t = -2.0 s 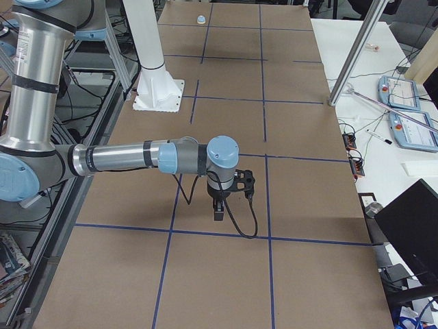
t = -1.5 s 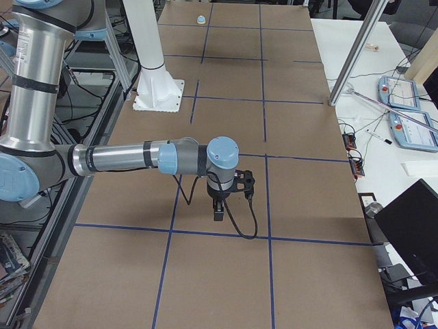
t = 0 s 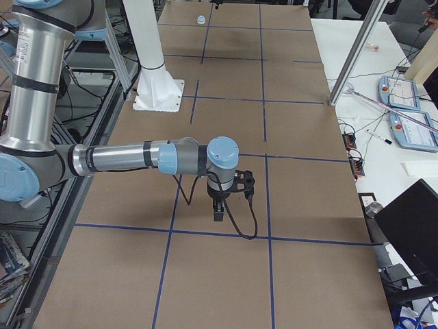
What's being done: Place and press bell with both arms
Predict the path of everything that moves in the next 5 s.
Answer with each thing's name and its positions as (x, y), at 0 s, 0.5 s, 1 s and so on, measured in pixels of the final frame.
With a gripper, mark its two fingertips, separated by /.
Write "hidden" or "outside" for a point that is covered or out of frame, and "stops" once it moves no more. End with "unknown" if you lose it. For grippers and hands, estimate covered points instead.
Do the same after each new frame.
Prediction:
small blue and white bell: (201, 20) (201, 20) (201, 20) (201, 20) (201, 20) (201, 20) (201, 20) (202, 20) (210, 20) (221, 21) (232, 24)
robot's left gripper: (218, 10)/(214, 15) (207, 13)/(203, 17) (204, 13)/(200, 17) (202, 14)/(198, 19) (203, 19)/(199, 24) (202, 22)/(198, 27) (201, 22)/(197, 27) (201, 23)/(197, 27) (203, 25)/(200, 28) (216, 25)/(213, 28) (232, 29)/(230, 32)

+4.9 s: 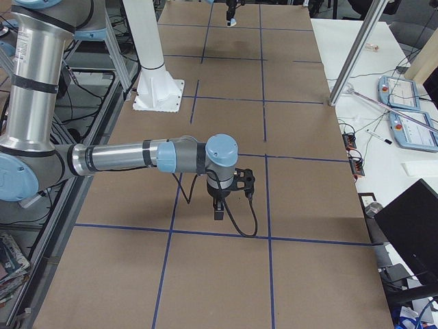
small blue and white bell: (231, 22) (238, 42) (245, 61) (248, 78) (249, 93) (248, 95) stops
robot's left gripper: (230, 28)/(228, 31) (240, 44)/(238, 47) (243, 62)/(242, 68) (247, 83)/(247, 90) (246, 94)/(246, 101) (244, 96)/(244, 103) (245, 93)/(245, 103) (255, 72)/(255, 80) (256, 43)/(254, 50) (254, 17)/(251, 24) (246, 1)/(244, 7)
robot's right gripper: (218, 194)/(218, 217) (218, 193)/(218, 216) (219, 193)/(220, 216) (219, 193)/(220, 216) (219, 193)/(219, 216) (219, 194)/(219, 217) (219, 193)/(220, 216) (221, 191)/(222, 214) (228, 186)/(229, 209) (236, 176)/(238, 198) (253, 138)/(255, 156)

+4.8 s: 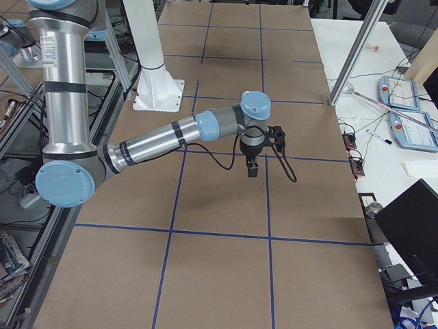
robot's left gripper: (249, 5)/(246, 11) (243, 2)/(241, 7) (240, 2)/(238, 7) (240, 2)/(238, 7) (240, 2)/(238, 7) (240, 2)/(238, 7) (240, 2)/(238, 7) (240, 2)/(238, 7) (240, 2)/(238, 7) (240, 2)/(238, 7) (236, 3)/(235, 9)
robot's right gripper: (247, 155)/(250, 175) (253, 117)/(255, 134) (248, 94)/(248, 106) (246, 90)/(245, 93) (248, 93)/(248, 93) (248, 92)/(248, 92) (246, 93)/(246, 93) (246, 95)/(246, 95) (248, 88)/(248, 88) (255, 87)/(255, 91) (271, 108)/(272, 121)

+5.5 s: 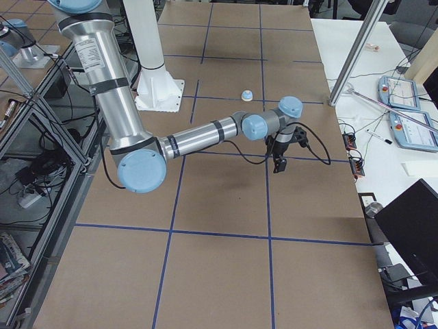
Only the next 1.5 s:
robot's right gripper: (268, 155)/(275, 171) (244, 192)/(249, 214) (223, 211)/(225, 235) (222, 212)/(224, 235)

